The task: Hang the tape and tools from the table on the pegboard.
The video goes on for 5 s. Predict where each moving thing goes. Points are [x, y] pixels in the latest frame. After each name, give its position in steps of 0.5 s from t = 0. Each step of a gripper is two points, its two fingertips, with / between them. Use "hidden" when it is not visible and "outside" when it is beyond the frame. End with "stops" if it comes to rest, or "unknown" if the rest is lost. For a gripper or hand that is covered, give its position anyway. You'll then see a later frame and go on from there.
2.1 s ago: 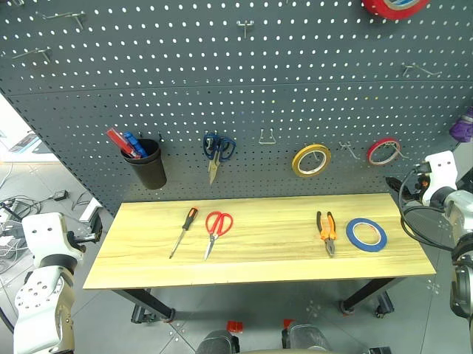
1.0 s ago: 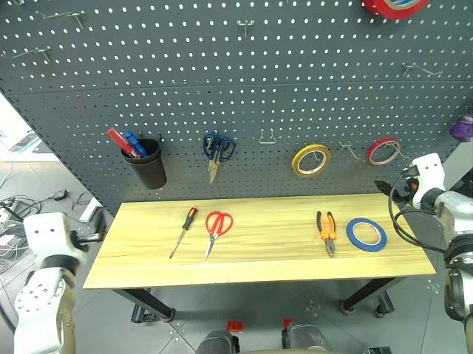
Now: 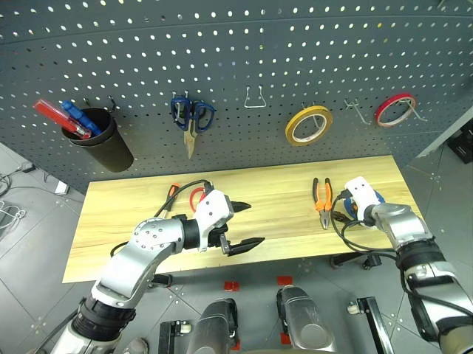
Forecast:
blue tape roll: [365, 205] [360, 202] [357, 180] [355, 138] [346, 119] [342, 117] [336, 115] [328, 116] [328, 115] [336, 114] [348, 111]
orange-handled pliers: [323, 202] [321, 202] [319, 200] [316, 198] [313, 197] [309, 195] [307, 194] [303, 193] [288, 176] [235, 90] [224, 23]
red-handled scissors: [201, 209] [201, 209] [199, 208] [195, 208] [194, 209] [192, 209] [188, 211] [186, 212] [186, 211] [190, 206] [193, 203]
black and orange screwdriver: [166, 208] [166, 208] [164, 208] [161, 208] [158, 209] [155, 210] [151, 212] [148, 213] [147, 213] [152, 209] [154, 205]
yellow tape roll: [309, 125] [307, 125] [304, 123] [300, 121] [298, 121] [294, 120] [290, 118] [285, 118] [285, 117] [295, 114] [303, 110]
left gripper: [251, 206]/[265, 238] [262, 211]/[274, 245] [268, 201]/[281, 236] [269, 175]/[287, 209] [246, 176]/[263, 209] [216, 200]/[227, 232] [221, 209]/[230, 241] [218, 207]/[230, 239] [202, 198]/[220, 227] [175, 179]/[204, 201] [179, 147]/[211, 167]
right gripper: [331, 214]/[359, 201] [337, 211]/[354, 203] [337, 195]/[347, 188] [330, 157]/[340, 151] [311, 159]/[323, 149] [290, 190]/[311, 179] [296, 189]/[317, 189] [298, 197]/[312, 196] [286, 187]/[295, 185] [234, 119]/[245, 114] [220, 52]/[231, 48]

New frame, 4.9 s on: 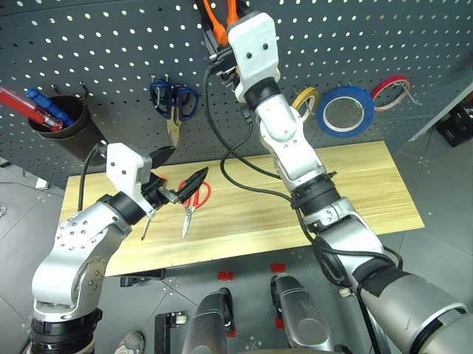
blue tape roll: [345, 111] [355, 110] [356, 111] [356, 111] [356, 110] [357, 110] [360, 110] [362, 110] stops
orange-handled pliers: [222, 18] [232, 42] [244, 61] [254, 67] [256, 63] [257, 63] [258, 63] stops
red-handled scissors: [192, 204] [194, 200] [195, 200] [197, 199] [197, 196] [197, 196] [192, 188] [186, 157] [180, 126] [177, 111] [183, 106]
black and orange screwdriver: [153, 206] [156, 203] [158, 201] [158, 199] [160, 196] [160, 196] [160, 196] hidden hidden hidden [160, 196]
yellow tape roll: [303, 111] [303, 109] [306, 109] [310, 109] [312, 107] stops
left gripper: [177, 147]/[208, 167] [185, 150]/[216, 170] [176, 162]/[209, 177] [168, 189]/[203, 198] [176, 213]/[208, 218] [181, 205]/[199, 208] [183, 198]/[188, 199] [175, 172]/[181, 173] [166, 146]/[174, 147] [161, 138]/[173, 141] [157, 155]/[188, 167]
right gripper: [219, 49]/[229, 44] [228, 68]/[238, 64] [238, 96]/[252, 90] [229, 154]/[256, 135] [211, 225]/[224, 190] [216, 224]/[229, 192] [238, 212]/[250, 180] [244, 188]/[259, 153] [250, 165]/[269, 125] [251, 150]/[272, 109] [236, 154]/[259, 114]

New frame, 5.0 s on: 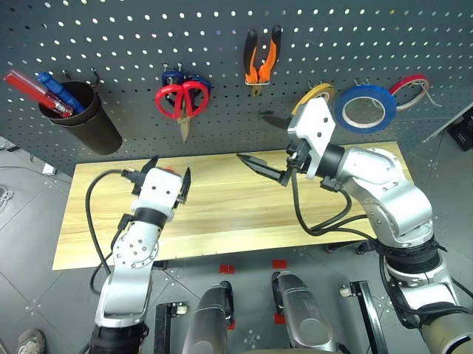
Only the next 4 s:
blue tape roll: [365, 109] [363, 108] [364, 98] [359, 97] [348, 101] [339, 107] [329, 113] [316, 116] [314, 123]
orange-handled pliers: [261, 62] [262, 59] [256, 46] [246, 48] [238, 56] [232, 67] [226, 78] [219, 86] [218, 93]
red-handled scissors: [183, 106] [185, 105] [172, 97] [166, 102] [162, 108] [160, 116] [158, 124] [152, 132] [154, 136]
black and orange screwdriver: [160, 196] [161, 192] [153, 191] [150, 201] [130, 193] [90, 139] [50, 84] [35, 84] [55, 120]
yellow tape roll: [313, 106] [314, 104] [314, 94] [305, 95] [296, 100] [290, 107] [285, 113] [275, 119] [269, 126]
left gripper: [157, 155]/[188, 167] [123, 191]/[163, 193] [140, 181]/[164, 183] [149, 187]/[158, 189] [130, 177]/[140, 180] [84, 124]/[98, 126] [38, 70]/[56, 72] [14, 64]/[44, 61] [18, 81]/[73, 72]
right gripper: [236, 154]/[259, 114] [204, 181]/[233, 155] [196, 170]/[221, 144] [194, 188]/[208, 147] [191, 188]/[201, 142] [185, 165]/[198, 120] [179, 142]/[196, 97] [182, 136]/[202, 93] [195, 142]/[218, 102]

